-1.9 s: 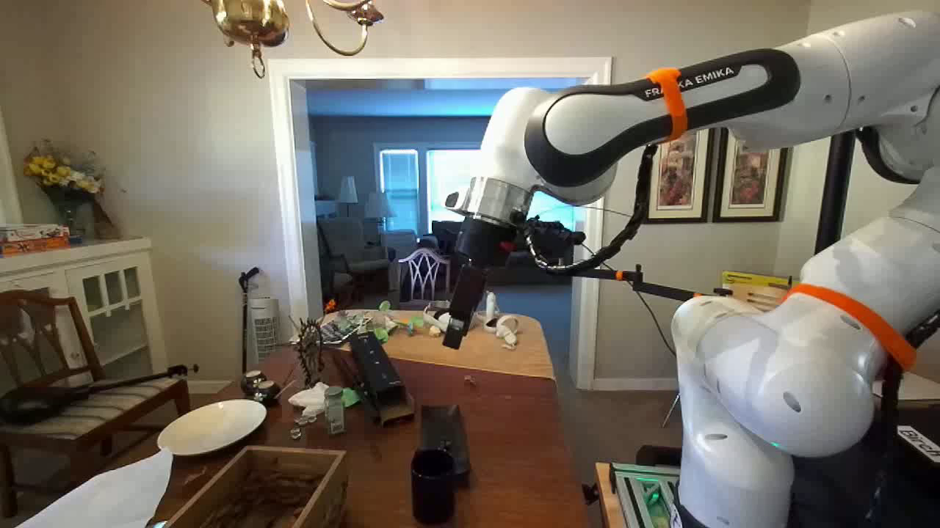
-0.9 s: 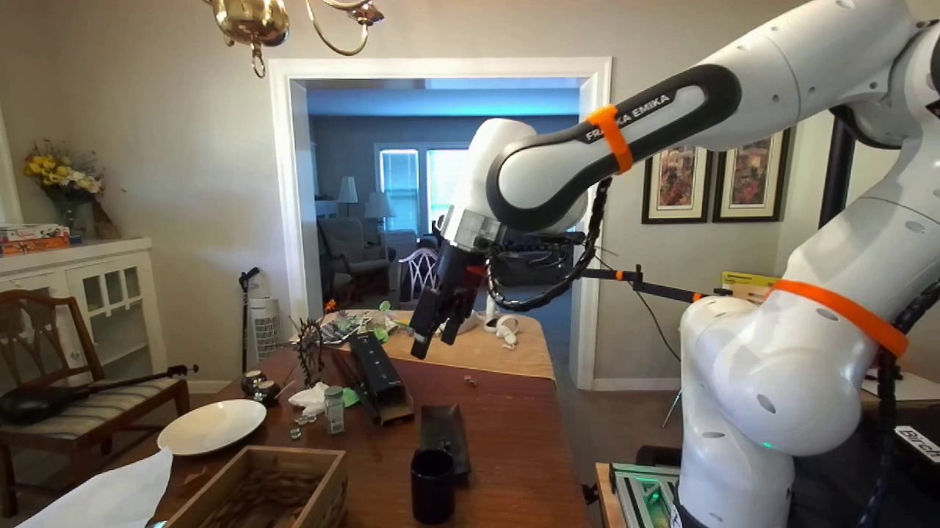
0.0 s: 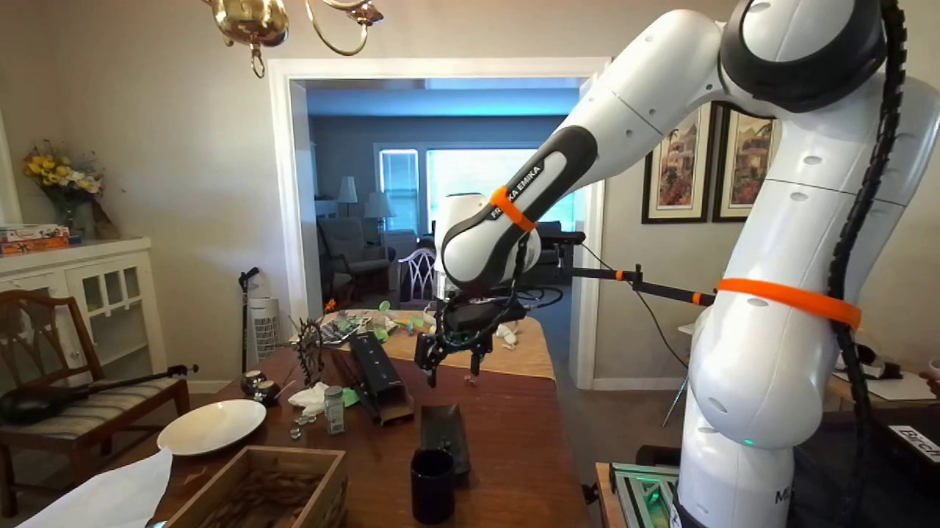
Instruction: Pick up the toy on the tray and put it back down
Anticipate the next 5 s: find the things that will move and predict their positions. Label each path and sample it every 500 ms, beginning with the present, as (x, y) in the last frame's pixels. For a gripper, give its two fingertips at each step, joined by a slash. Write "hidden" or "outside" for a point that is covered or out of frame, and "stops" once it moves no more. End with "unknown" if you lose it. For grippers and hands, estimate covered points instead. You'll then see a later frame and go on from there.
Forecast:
gripper: (473, 374)/(434, 386) (488, 374)/(447, 383) (490, 374)/(448, 382) (488, 396)/(448, 403) (482, 413)/(443, 421) (478, 410)/(441, 419) (476, 413)/(440, 420) (473, 427)/(436, 433) (471, 431)/(434, 433) (464, 437)/(441, 438) (456, 439)/(450, 440)

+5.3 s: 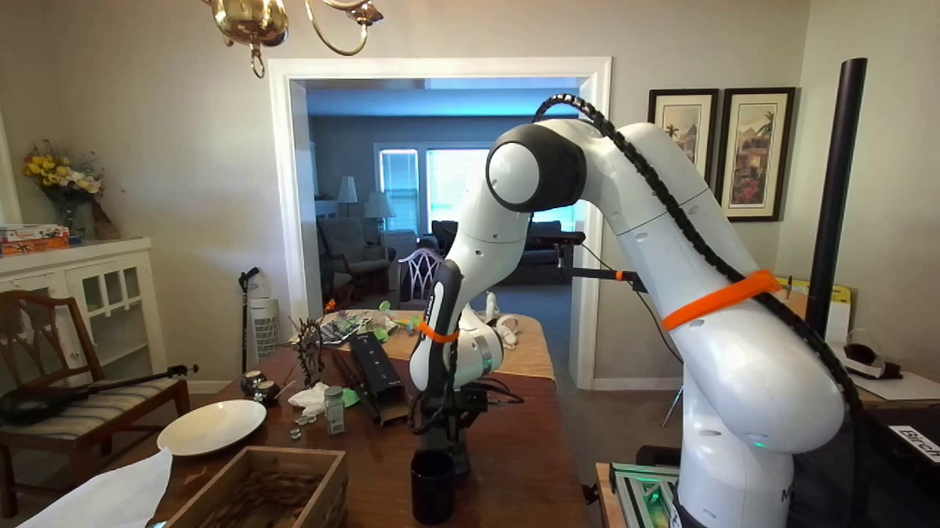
gripper: (456, 439)/(450, 440) (462, 434)/(456, 434) (472, 424)/(466, 425) (481, 421)/(475, 423) (478, 422)/(473, 424) (475, 425)/(470, 427) (476, 427)/(471, 429) (477, 427)/(472, 429) (487, 428)/(482, 430) (496, 424)/(492, 426) (489, 428)/(484, 429)

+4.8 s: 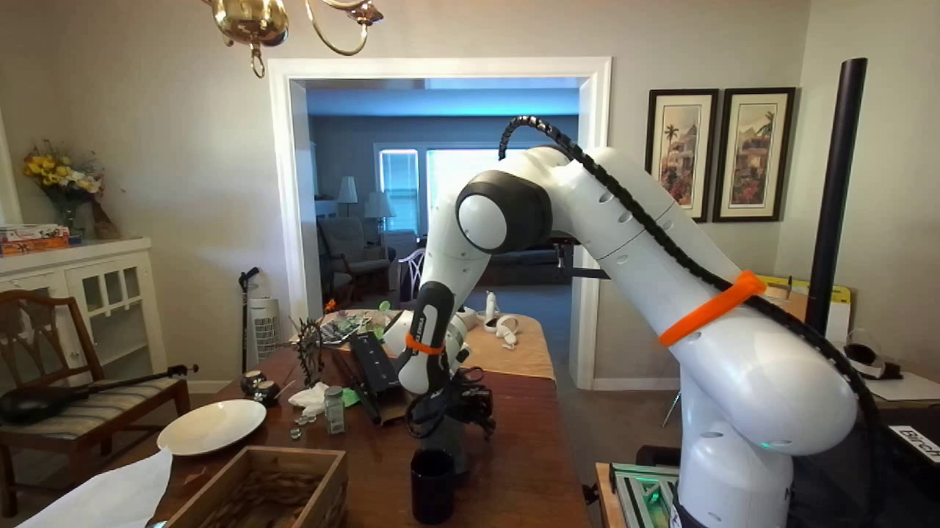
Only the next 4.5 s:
gripper: (494, 425)/(489, 427) (476, 431)/(471, 432) (463, 430)/(458, 431) (466, 433)/(456, 436) (468, 428)/(443, 434) (449, 417)/(420, 417) (445, 397)/(411, 396) (461, 381)/(422, 385) (480, 374)/(443, 383) (485, 373)/(451, 383)

